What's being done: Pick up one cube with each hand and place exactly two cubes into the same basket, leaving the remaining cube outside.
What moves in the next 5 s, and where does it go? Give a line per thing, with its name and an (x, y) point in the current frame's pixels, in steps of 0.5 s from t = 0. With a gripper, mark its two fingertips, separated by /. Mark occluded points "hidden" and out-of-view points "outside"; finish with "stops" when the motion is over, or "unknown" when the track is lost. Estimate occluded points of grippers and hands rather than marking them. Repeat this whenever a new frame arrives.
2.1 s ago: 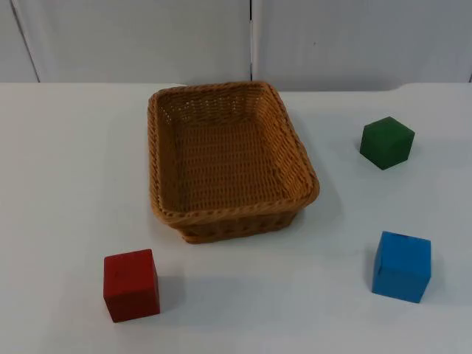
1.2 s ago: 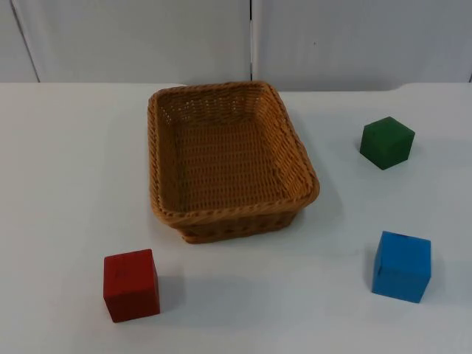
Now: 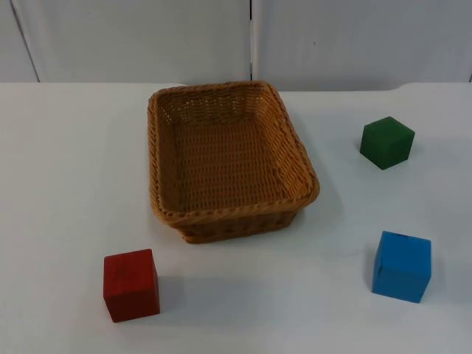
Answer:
robot's left gripper: outside outside outside outside outside/(10, 158) (13, 190)/(91, 193) (75, 242)/(148, 248) (95, 249)/(165, 250) (97, 279)/(166, 281) (98, 283)/(165, 286) (101, 281)/(166, 284)
robot's right gripper: outside outside outside outside (429, 132)/outside (412, 164)/(455, 122) (397, 192)/(439, 151) (375, 221)/(416, 182) (375, 260)/(407, 218) (378, 294)/(402, 247) (380, 296)/(397, 262)

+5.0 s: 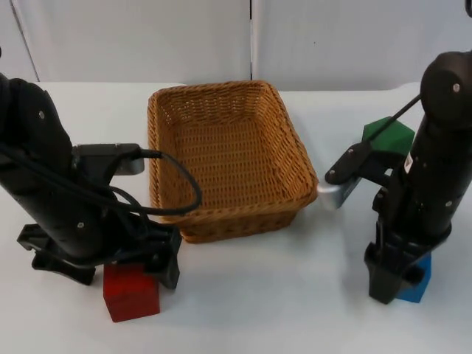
red cube: (131, 285) (114, 293) (95, 237) (69, 136) (70, 128) (70, 120) (115, 119) (159, 119) (190, 128) (201, 153) (201, 176)
blue cube: (402, 266) (415, 227) (435, 154) (454, 79) (444, 63) (434, 46) (376, 51) (318, 56) (275, 66) (254, 85) (252, 103)
robot's left gripper: (101, 281)/(166, 284) (113, 295)/(150, 294) (111, 210)/(150, 207) (79, 124)/(122, 123) (78, 121)/(120, 121) (79, 108)/(121, 107) (105, 109)/(145, 110) (153, 94)/(188, 96) (198, 110)/(230, 116) (203, 141)/(234, 148) (204, 167)/(234, 175)
robot's right gripper: (380, 296)/(397, 262) (388, 263)/(401, 237) (410, 144)/(427, 116) (432, 92)/(455, 65) (421, 74)/(449, 51) (402, 53)/(433, 34) (340, 84)/(368, 68) (284, 73)/(309, 60) (238, 67)/(262, 58) (227, 82)/(250, 74) (228, 108)/(251, 99)

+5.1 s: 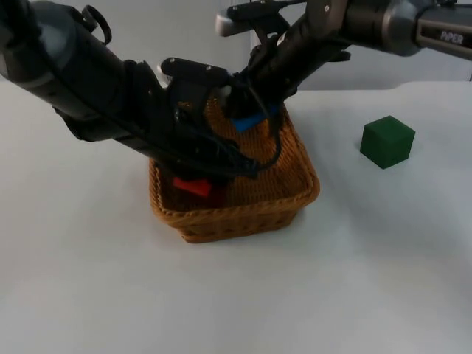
blue cube: (252, 107) (243, 113) (235, 119) stops
robot's left gripper: (204, 167)/(234, 175) (202, 165)/(237, 176) (198, 129)/(247, 142) (196, 49)/(252, 61) outside/(251, 2) outside outside/(189, 2) outside outside outside outside
robot's right gripper: (228, 112)/(251, 104) (229, 118)/(251, 110) (220, 86)/(253, 74) outside outside outside outside outside outside outside outside

